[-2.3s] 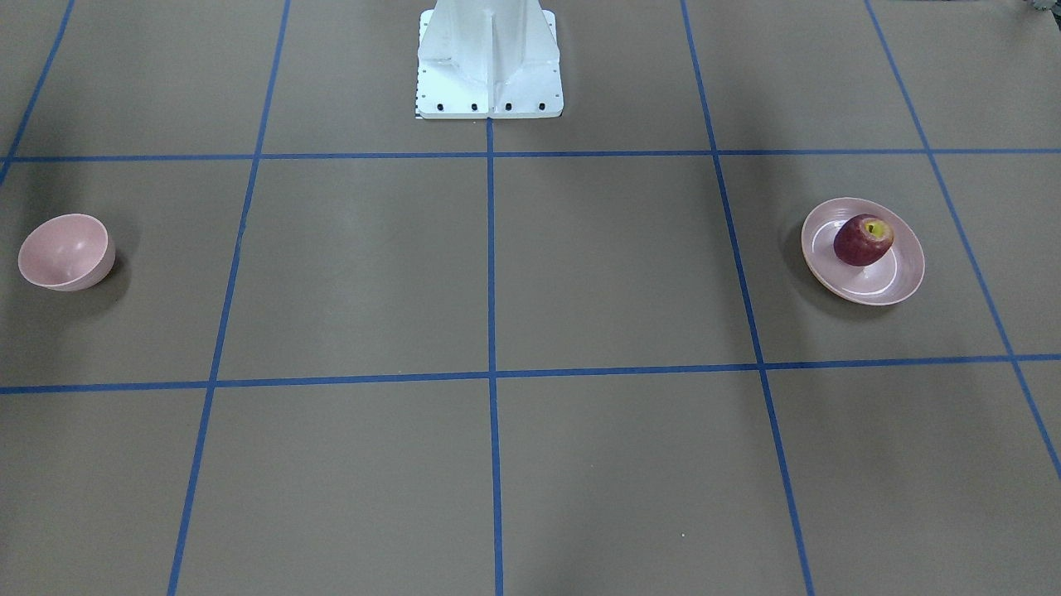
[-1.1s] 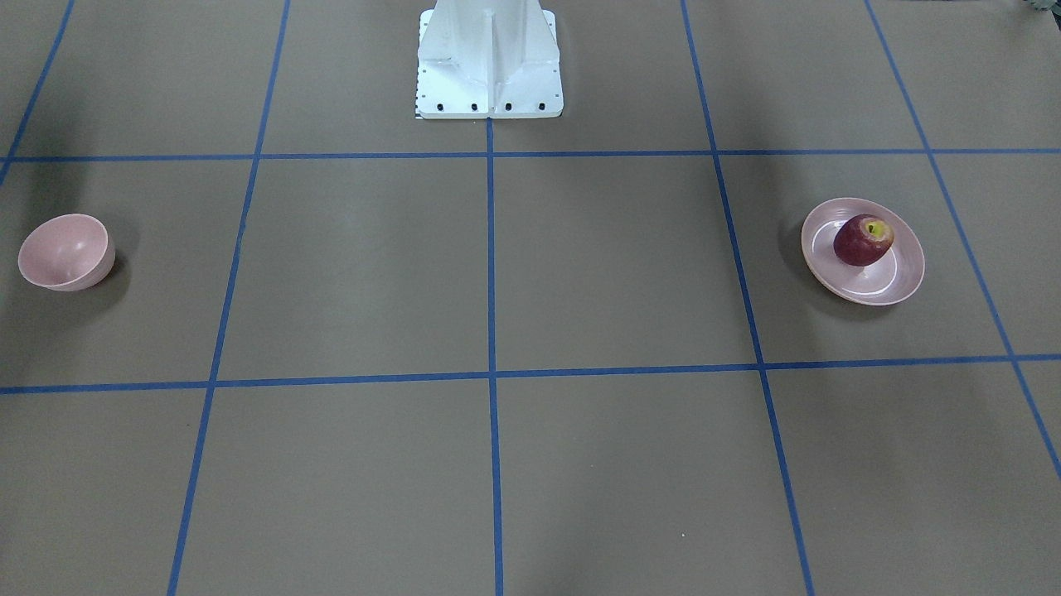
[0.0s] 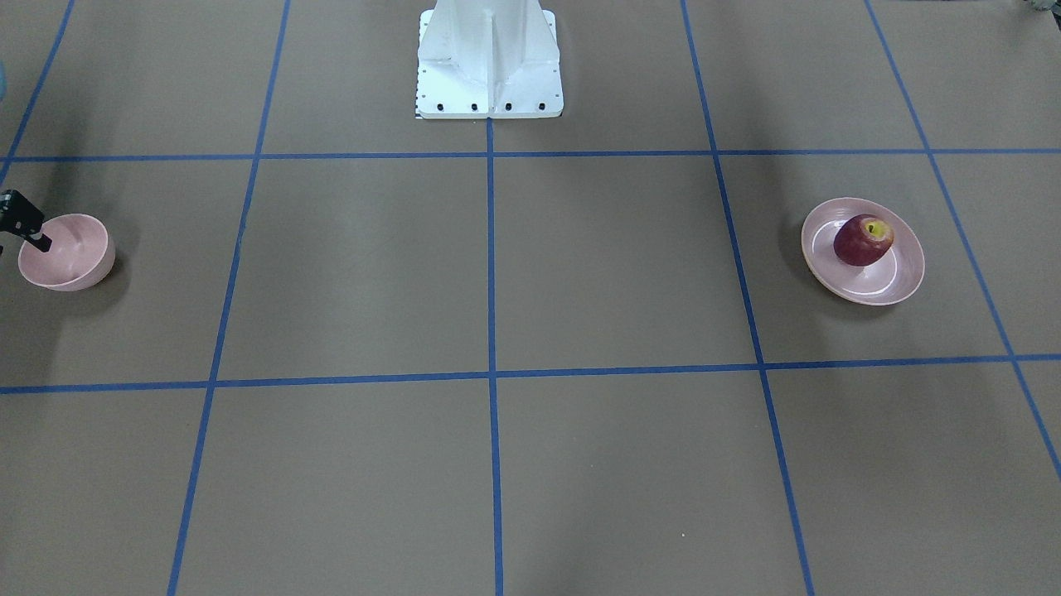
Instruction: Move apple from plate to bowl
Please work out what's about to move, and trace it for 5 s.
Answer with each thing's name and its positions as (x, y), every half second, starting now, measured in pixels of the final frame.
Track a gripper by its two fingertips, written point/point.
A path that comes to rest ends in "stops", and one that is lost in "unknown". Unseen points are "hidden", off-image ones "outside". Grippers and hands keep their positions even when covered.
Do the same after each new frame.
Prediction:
small pink bowl: (66, 252) (79, 245) (91, 238) (236, 250) (381, 262) (449, 267) (485, 269) stops
robot's right gripper: (52, 247)/(5, 254) (48, 259)/(30, 262) (62, 250)/(60, 250) (170, 274)/(168, 274) (351, 274)/(348, 274) (452, 259)/(450, 259) (463, 267)/(461, 267) (467, 269)/(456, 268) (488, 260)/(436, 257) (361, 310)/(291, 309) (130, 331)/(46, 344)

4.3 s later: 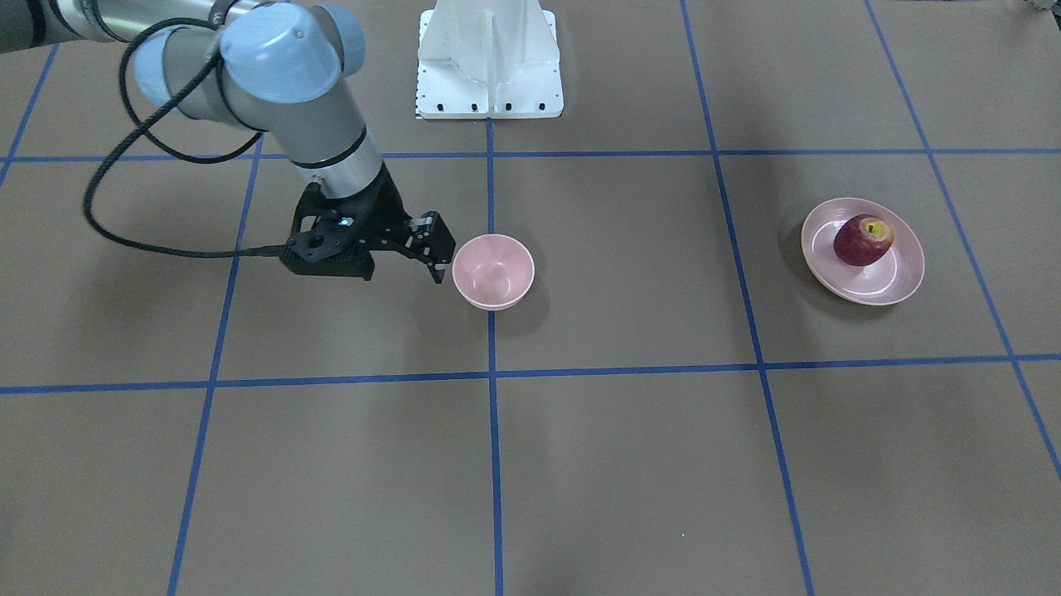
red apple: (862, 240) (862, 240) (862, 240) (862, 240) (862, 240) (862, 240) (861, 239) (859, 239) (847, 228) (816, 218) (676, 214)
robot's left gripper: outside outside outside/(1047, 219) (1052, 261)/(988, 243) (946, 274)/(887, 257) (911, 259)/(857, 242) (900, 252)/(847, 237) (887, 250)/(835, 236) (878, 250)/(833, 238) (852, 227)/(804, 216) (713, 202)/(661, 199)
robot's right gripper: (442, 280)/(377, 277) (229, 335)/(150, 341) outside outside outside stops

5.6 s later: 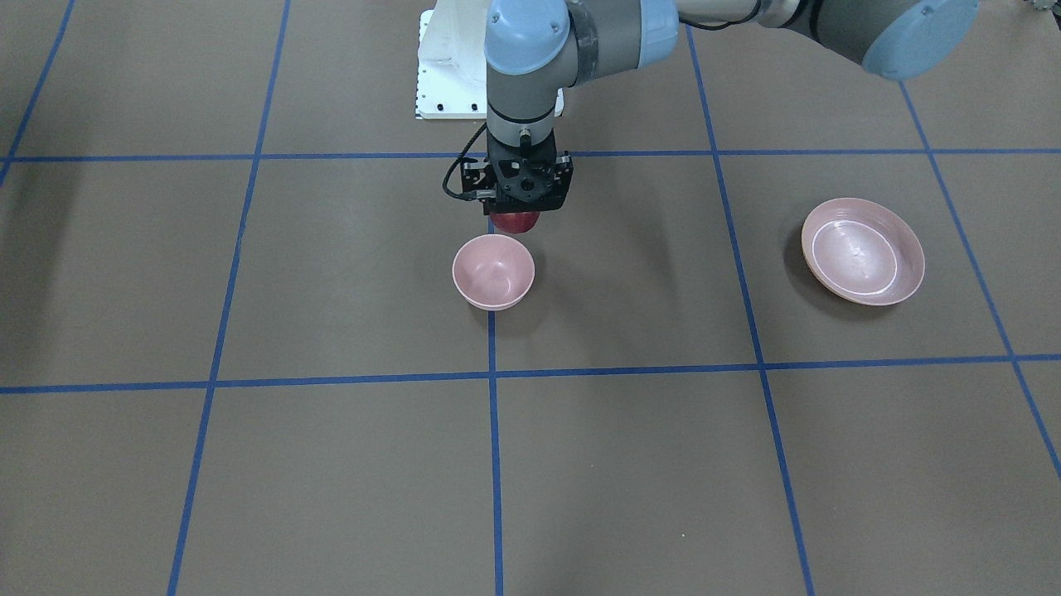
red apple: (516, 209) (503, 230) (491, 252) (489, 263) stops
robot's left gripper: (542, 209)/(492, 212) (516, 234)/(466, 236) (512, 257)/(463, 259) (517, 264)/(468, 265) (521, 264)/(466, 266) (536, 269)/(476, 270) (674, 276)/(611, 270) (899, 256)/(830, 244) outside/(1007, 201) outside outside

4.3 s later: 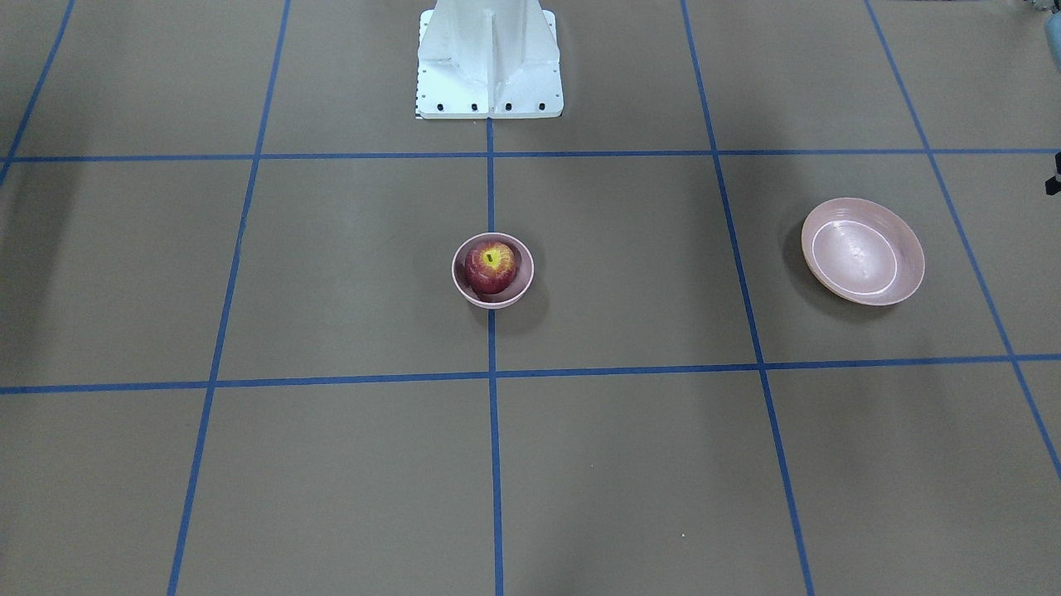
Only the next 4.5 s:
robot's left gripper: outside/(1057, 193) outside stops

